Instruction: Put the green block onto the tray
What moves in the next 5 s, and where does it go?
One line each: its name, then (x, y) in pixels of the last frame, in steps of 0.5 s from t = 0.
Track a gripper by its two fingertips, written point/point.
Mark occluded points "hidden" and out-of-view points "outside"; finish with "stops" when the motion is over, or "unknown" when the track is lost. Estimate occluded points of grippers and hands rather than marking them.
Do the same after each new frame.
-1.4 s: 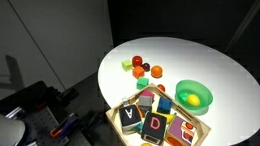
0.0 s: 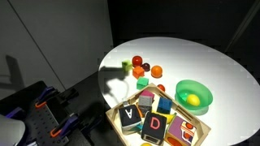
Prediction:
gripper: outside outside (122, 6)/(107, 1) (127, 11)/(112, 5) (127, 10)/(112, 5) (134, 13)/(119, 7) (142, 25)/(127, 19) (143, 39)/(129, 33) (144, 52)/(131, 45) (151, 61)/(136, 54) (152, 65)/(138, 59)

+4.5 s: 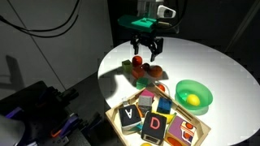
green block: (143, 84) (143, 84) (143, 84) (143, 84) (143, 84) (143, 84) (143, 84) (143, 84) (144, 81) (146, 78) (149, 78)
gripper: (151, 62)/(137, 55) (152, 65)/(138, 59) (152, 68)/(137, 61) (152, 75)/(138, 69) (152, 78)/(138, 72) (154, 80)/(139, 77) (154, 82)/(138, 79) (151, 84)/(139, 82) (151, 83)/(142, 80) (153, 77)/(144, 74) (156, 78)/(147, 75)

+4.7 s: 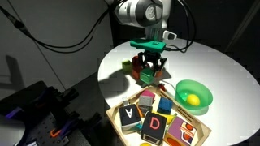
green block: (147, 76) (151, 80) (155, 84) (158, 89) (160, 93) (160, 96) stops
gripper: (154, 76)/(145, 73) (158, 81)/(149, 77) (162, 87)/(153, 81) (166, 91)/(156, 85) (168, 96)/(158, 89) (168, 101)/(156, 93) (170, 101)/(154, 89) (168, 93)/(152, 82) (161, 80)/(145, 71) (157, 69)/(141, 62) (148, 60)/(132, 54)

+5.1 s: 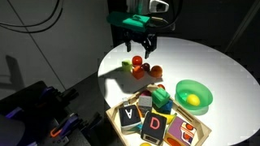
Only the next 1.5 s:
gripper: (145, 59)/(129, 52) (134, 53)/(119, 45) (127, 47)/(113, 40) (125, 43)/(111, 37)

